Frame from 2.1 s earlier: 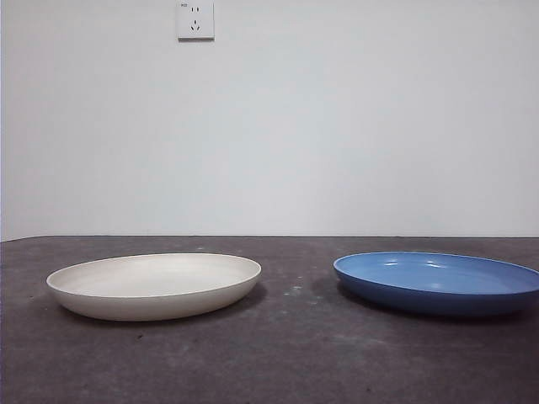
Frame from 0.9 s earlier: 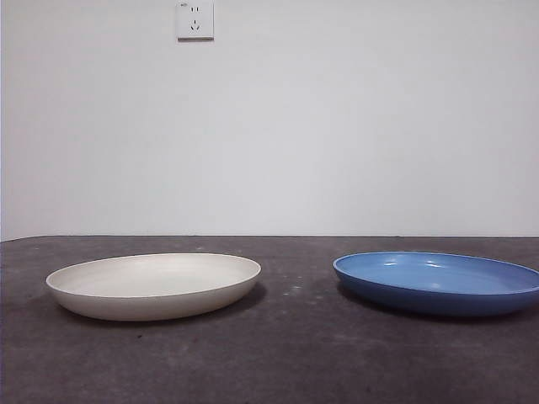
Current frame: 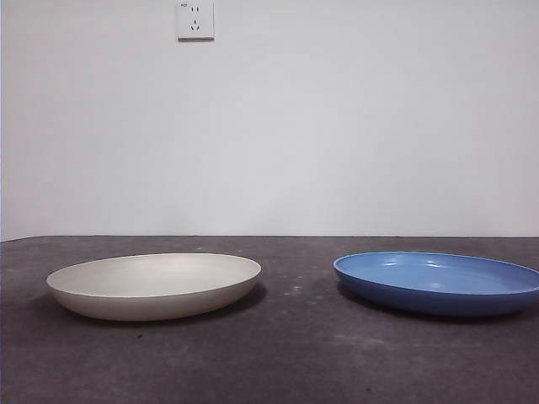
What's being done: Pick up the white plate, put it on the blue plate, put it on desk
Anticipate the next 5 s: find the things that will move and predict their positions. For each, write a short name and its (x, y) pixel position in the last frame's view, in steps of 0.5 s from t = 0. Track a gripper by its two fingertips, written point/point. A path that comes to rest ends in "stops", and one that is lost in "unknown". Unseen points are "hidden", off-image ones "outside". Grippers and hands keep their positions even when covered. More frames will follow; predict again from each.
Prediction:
white plate: (153, 286) (153, 286) (153, 286) (153, 286) (153, 286) (153, 286) (153, 286) (155, 286) (167, 285) (198, 225) (284, 154)
left gripper: outside outside outside (33, 141)/(94, 99) (54, 203)/(116, 175) (66, 263)/(129, 240) (63, 274)/(125, 256) (74, 272)/(107, 270) (87, 273)/(97, 274) (118, 218)/(123, 219) (197, 159)/(202, 158)

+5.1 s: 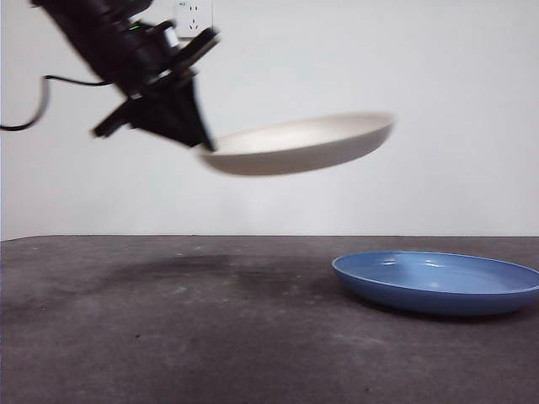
white plate: (296, 145) (378, 145) (417, 200) (438, 261) (434, 267) (419, 264) (419, 269) stops
blue plate: (440, 284) (440, 284) (440, 284) (440, 284) (433, 284) (423, 284) stops
left gripper: (207, 151)/(212, 151) (285, 160)/(290, 156) (320, 203)/(325, 200) (336, 251)/(342, 248) (334, 247)/(354, 237) (323, 177)/(368, 153) (318, 98)/(361, 70) outside outside (197, 40)/(227, 0) (201, 44)/(231, 0)

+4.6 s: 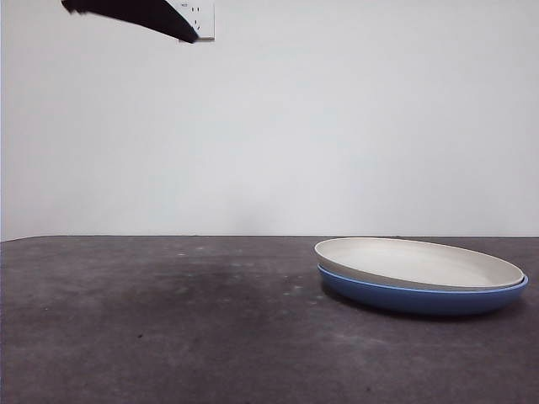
white plate: (419, 269) (419, 269) (419, 269) (419, 269) (419, 269) (420, 270) (414, 249) (394, 214) (344, 202) (300, 237) (289, 262)
blue plate: (423, 284) (423, 284) (423, 284) (423, 284) (423, 284) (423, 284) (417, 263) (397, 229) (347, 218) (304, 254) (292, 279)
left gripper: (197, 40)/(227, 0) (203, 45)/(232, 0) (208, 50)/(236, 0) (205, 42)/(233, 0) (202, 33)/(230, 0) (201, 27)/(229, 0) stops
right gripper: outside outside (522, 70)/(537, 87) (494, 232)/(537, 247) (483, 281)/(531, 294) (499, 281)/(515, 285) (494, 255)/(502, 257) (472, 220)/(480, 221) (426, 209)/(433, 211) (385, 239)/(393, 241) (373, 264)/(380, 266)

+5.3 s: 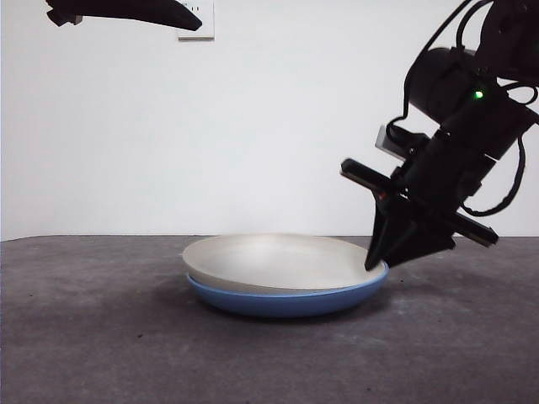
left gripper: (200, 26)/(228, 0) (200, 26)/(228, 0) (198, 30)/(225, 0) (197, 30)/(225, 0) (197, 30)/(225, 0) (202, 15)/(220, 0) outside outside outside outside outside
right gripper: (367, 269)/(376, 271) (366, 269)/(388, 273) (365, 224)/(394, 235) (390, 127)/(420, 144) (458, 70)/(491, 99) (501, 65)/(529, 95) (509, 72)/(528, 91) (515, 81)/(524, 85) stops

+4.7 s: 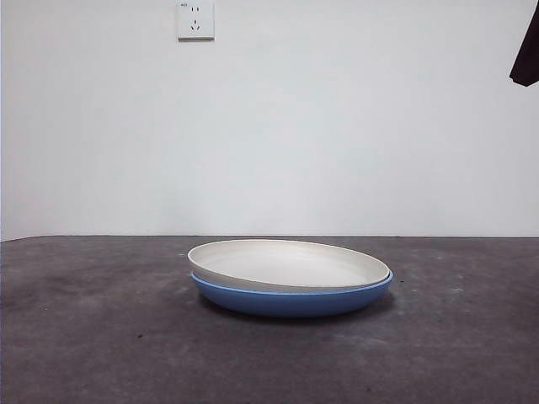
right gripper: (515, 81)/(524, 85) (515, 81)/(524, 85) (515, 81)/(524, 85) (515, 81)/(524, 85) (515, 81)/(524, 85) (515, 81)/(524, 85) (526, 44)/(535, 49) outside outside outside outside

